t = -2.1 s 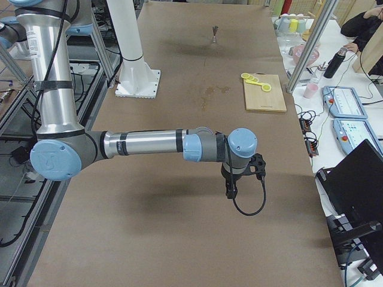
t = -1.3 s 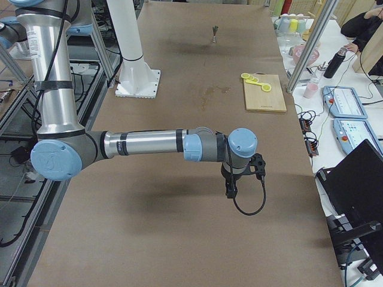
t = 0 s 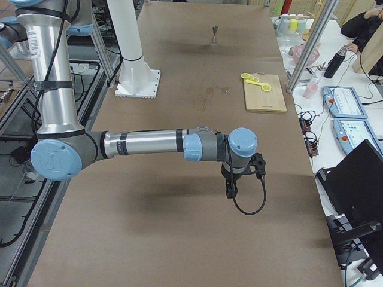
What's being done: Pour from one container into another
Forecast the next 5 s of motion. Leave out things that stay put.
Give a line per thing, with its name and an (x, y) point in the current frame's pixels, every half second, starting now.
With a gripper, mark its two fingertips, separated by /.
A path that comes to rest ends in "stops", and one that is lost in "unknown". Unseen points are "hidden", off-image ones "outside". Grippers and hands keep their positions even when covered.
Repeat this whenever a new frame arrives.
robot's right gripper: (226, 172)/(229, 193) (226, 172)/(229, 193) (226, 172)/(229, 193) (226, 172)/(229, 193) (226, 172)/(229, 193) (226, 172)/(229, 193) (234, 169)/(238, 189) (247, 167)/(255, 186) (248, 157)/(260, 174) (241, 156)/(257, 167) (225, 157)/(243, 163)

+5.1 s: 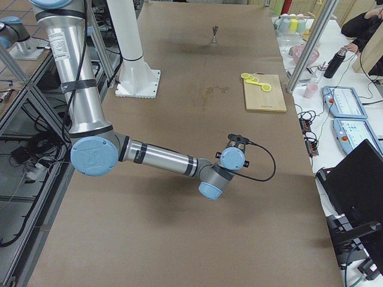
robot's left gripper: outside outside outside outside outside outside outside outside (230, 0)/(223, 6) (223, 4)/(217, 9) outside/(206, 4)
robot's right gripper: (223, 158)/(240, 162) (223, 160)/(241, 161) (232, 155)/(249, 156) (231, 151)/(248, 150) (233, 148)/(250, 147) (231, 146)/(247, 146) (230, 146)/(246, 145) (229, 146)/(245, 145) (230, 146)/(244, 145) (232, 146)/(242, 145) (234, 146)/(242, 146)

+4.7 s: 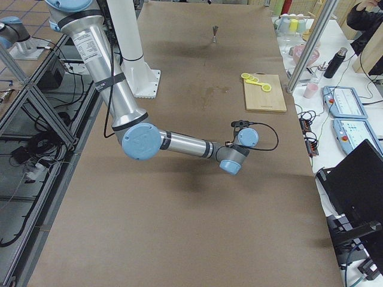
robot's left gripper: (219, 1)/(212, 5) (210, 0)/(203, 5) (206, 6)/(199, 10) (204, 10)/(198, 15) (204, 19)/(197, 25) (203, 23)/(196, 29) (204, 26)/(198, 33) (202, 26)/(198, 33) (200, 29)/(197, 36) (200, 29)/(199, 35) (206, 30)/(206, 37)
robot's right gripper: (233, 146)/(241, 145) (235, 146)/(244, 146) (241, 141)/(250, 141) (243, 135)/(252, 134) (243, 129)/(252, 128) (241, 120)/(250, 120) (237, 116)/(246, 117) (234, 112)/(243, 113) (235, 111)/(244, 112) (236, 112)/(245, 113) (237, 115)/(246, 117)

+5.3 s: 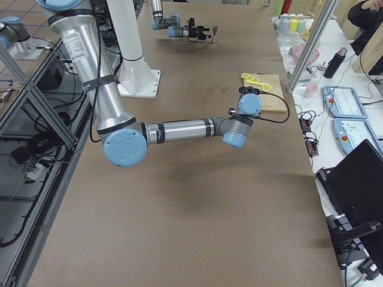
metal jigger: (215, 34) (215, 34) (215, 34) (215, 35) (218, 38) (223, 44) (228, 49) (234, 54) (236, 55) stops
small clear glass cup: hidden hidden hidden hidden hidden hidden hidden (248, 94) (247, 85) (245, 75) (243, 65)
robot's left gripper: (209, 31)/(210, 37) (214, 30)/(217, 36) (217, 33)/(219, 37) (219, 34)/(220, 36) (221, 36)/(221, 37) (227, 44)/(227, 46) (233, 51)/(233, 53) (237, 55)/(238, 58) (245, 54)/(245, 57) stops
robot's right gripper: (238, 116)/(247, 117) (240, 113)/(249, 114) (241, 113)/(250, 113) (240, 112)/(250, 113) (241, 111)/(250, 112) (242, 110)/(251, 111) (244, 105)/(254, 105) (245, 95)/(254, 96) (244, 82)/(253, 83) (243, 76)/(252, 77) (241, 66)/(249, 67)

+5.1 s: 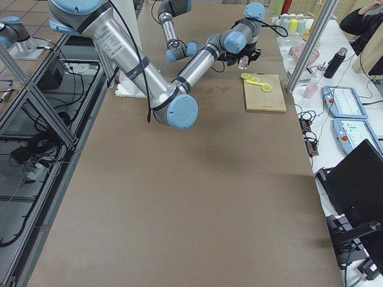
small clear glass cup: (243, 63) (243, 55) (242, 54) (241, 52) stops
robot's right gripper: (239, 64)/(248, 65) (239, 58)/(248, 58) (238, 56)/(246, 56) (237, 57)/(245, 57) (237, 56)/(245, 56) (238, 54)/(246, 54) (237, 55)/(245, 55) (238, 55)/(246, 55) (239, 54)/(247, 54) (238, 53)/(246, 53) (236, 53)/(243, 54)

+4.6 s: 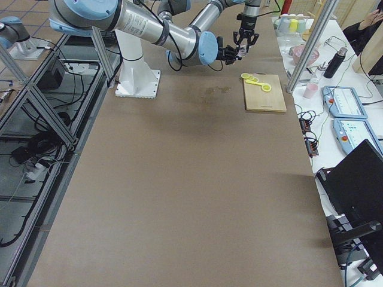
small clear glass cup: (242, 51) (240, 51) (239, 50) (239, 49) (242, 48) (244, 46) (247, 45) (257, 47) (259, 56) (256, 68) (251, 79)
robot's right gripper: (238, 53)/(246, 53) (236, 53)/(243, 54) (235, 52)/(242, 53) (235, 52)/(242, 53) (236, 52)/(243, 52) (240, 50)/(247, 49) (242, 48)/(249, 47) (252, 49)/(260, 49) (255, 59)/(264, 58) (252, 72)/(261, 71) (246, 82)/(255, 81)

